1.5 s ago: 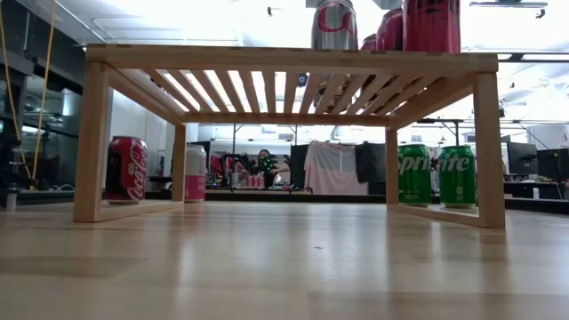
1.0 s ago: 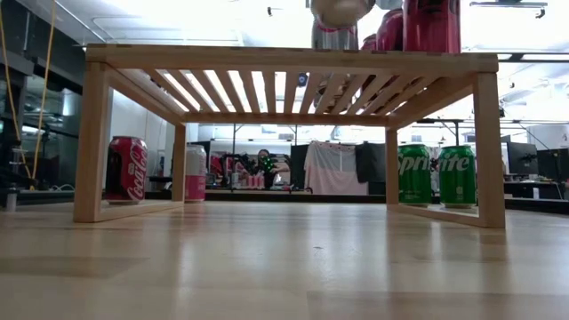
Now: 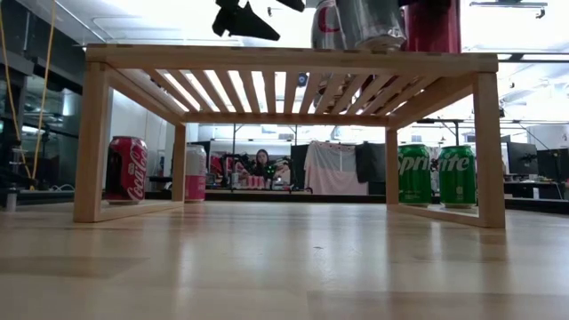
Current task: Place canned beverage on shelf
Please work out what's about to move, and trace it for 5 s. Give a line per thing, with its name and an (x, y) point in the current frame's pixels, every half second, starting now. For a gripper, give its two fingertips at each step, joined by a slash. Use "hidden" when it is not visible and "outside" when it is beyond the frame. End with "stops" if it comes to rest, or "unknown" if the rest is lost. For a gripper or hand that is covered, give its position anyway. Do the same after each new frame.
robot's left gripper: (275, 30)/(298, 1) (277, 33)/(299, 5) (277, 33)/(299, 6) (282, 27)/outside (266, 11)/(268, 6) (287, 15)/(287, 15) (296, 29)/(296, 29) (298, 41)/(298, 41) (309, 51)/(309, 51) (308, 58)/(308, 58) (304, 62)/(304, 62)
robot's right gripper: outside/(362, 15) outside/(365, 16) outside outside outside outside outside stops

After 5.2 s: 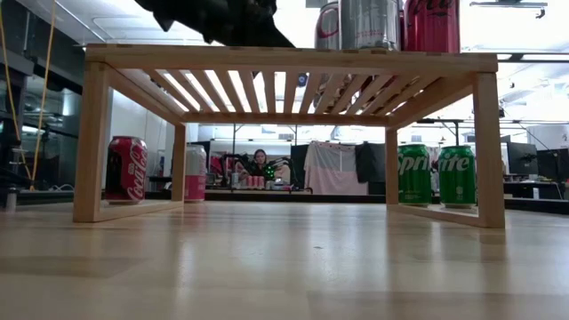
red Coke Zero can: (432, 11) (432, 11) (432, 11) (432, 11) (432, 11) (432, 11) (428, 14) (421, 23) stops
robot's left gripper: (298, 54)/(298, 54) (316, 46)/(316, 46) (319, 44)/(319, 44) (317, 48)/(317, 48) outside outside outside outside stops
robot's right gripper: outside outside outside outside outside outside outside outside outside outside (369, 4)/(369, 4)

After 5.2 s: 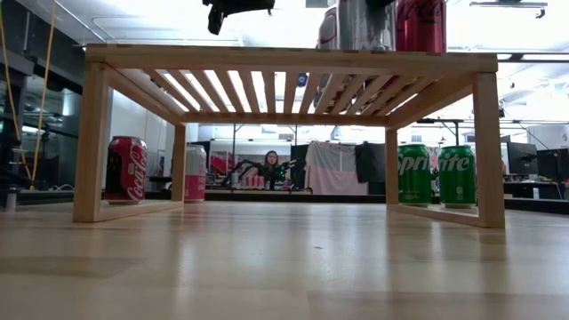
robot's left gripper: outside outside outside outside (270, 0)/(270, 0) outside outside outside outside outside outside
robot's right gripper: (365, 10)/(365, 10) (360, 12)/(360, 12) (355, 17)/(355, 17) (354, 17)/(354, 17) outside outside outside outside outside outside outside

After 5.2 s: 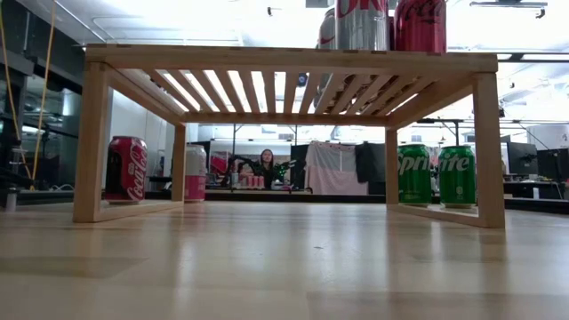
red Coke Zero can: (421, 24) (421, 24) (421, 24) (421, 24) (421, 24) (421, 24) (421, 23) (421, 23) (426, 18) (431, 14) (433, 13)
robot's right gripper: outside outside outside outside outside (379, 7)/(379, 7) (362, 67)/(362, 67) (359, 75)/(359, 75) (362, 73)/(362, 73) (358, 64)/(358, 64) (443, 43)/(443, 43)

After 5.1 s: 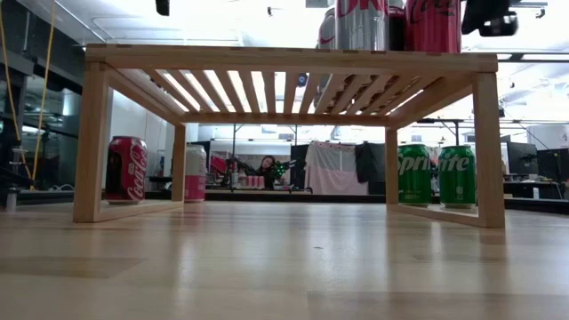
red Coke Zero can: (433, 13) (433, 13) (429, 12) (426, 10) (429, 10) (426, 10) (419, 11) (413, 12) stops
robot's right gripper: (459, 37)/(459, 37) (465, 34)/(465, 34) (448, 28)/(448, 28) (450, 28)/(450, 28) (483, 65)/(483, 65) (455, 68)/(455, 68) (444, 64)/(444, 64) (447, 57)/(447, 57) outside outside outside

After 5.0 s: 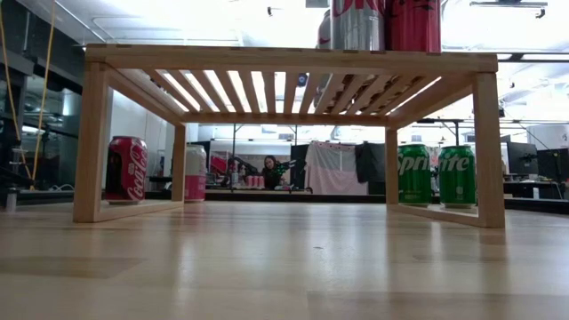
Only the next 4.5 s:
green Sprite can: (457, 177) (457, 177) (457, 177) (457, 177) (457, 177) (457, 177) (459, 177) (461, 177) (454, 157) hidden
robot's right gripper: outside outside outside outside (382, 57)/(409, 73) (425, 136)/(458, 133) (431, 156)/(468, 154) (434, 166)/(473, 164) (448, 172)/(479, 169) (398, 54)/(421, 63)

